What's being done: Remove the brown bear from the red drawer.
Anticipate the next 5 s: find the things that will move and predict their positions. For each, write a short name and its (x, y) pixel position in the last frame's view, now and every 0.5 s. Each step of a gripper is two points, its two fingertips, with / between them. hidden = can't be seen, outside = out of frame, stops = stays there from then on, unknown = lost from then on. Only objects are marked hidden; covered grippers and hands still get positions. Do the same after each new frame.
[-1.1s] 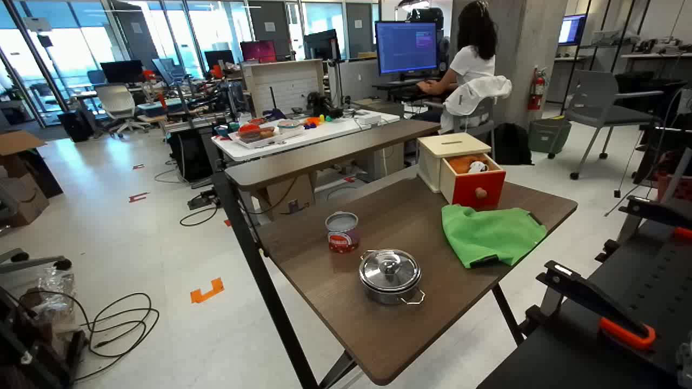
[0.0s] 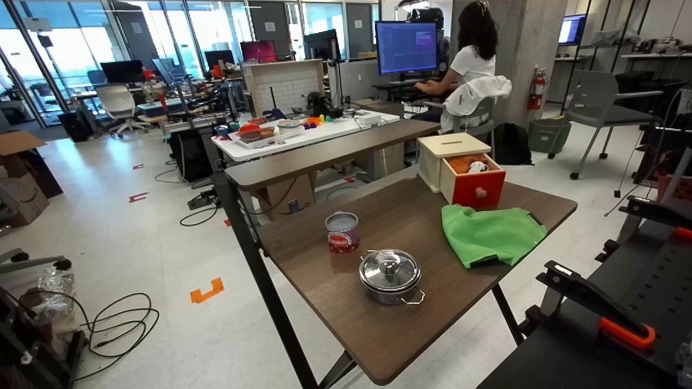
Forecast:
gripper: outside (583, 51)/(567, 50) (526, 90)/(501, 91) (509, 116)/(480, 120) (509, 135)/(481, 143) (506, 149)/(478, 158) (499, 154)/(471, 162) (486, 161)/(471, 166) (479, 165)/(478, 165) (480, 165)/(479, 165) (484, 151)/(483, 151)

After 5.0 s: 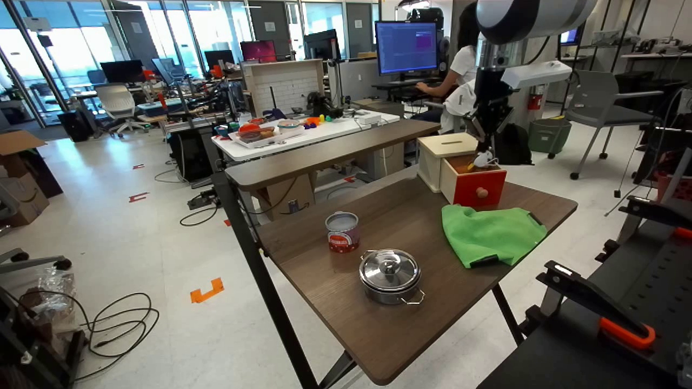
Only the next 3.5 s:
small white and brown plush toy: (483, 160) (517, 141) (543, 136) (552, 156) (553, 177) (552, 189) stops
gripper: (484, 151)/(483, 151) (513, 127)/(513, 127) (546, 122)/(545, 123) (553, 146)/(552, 146) (550, 167)/(550, 167) (553, 179)/(552, 180) (554, 174)/(544, 180) (553, 148)/(533, 160)

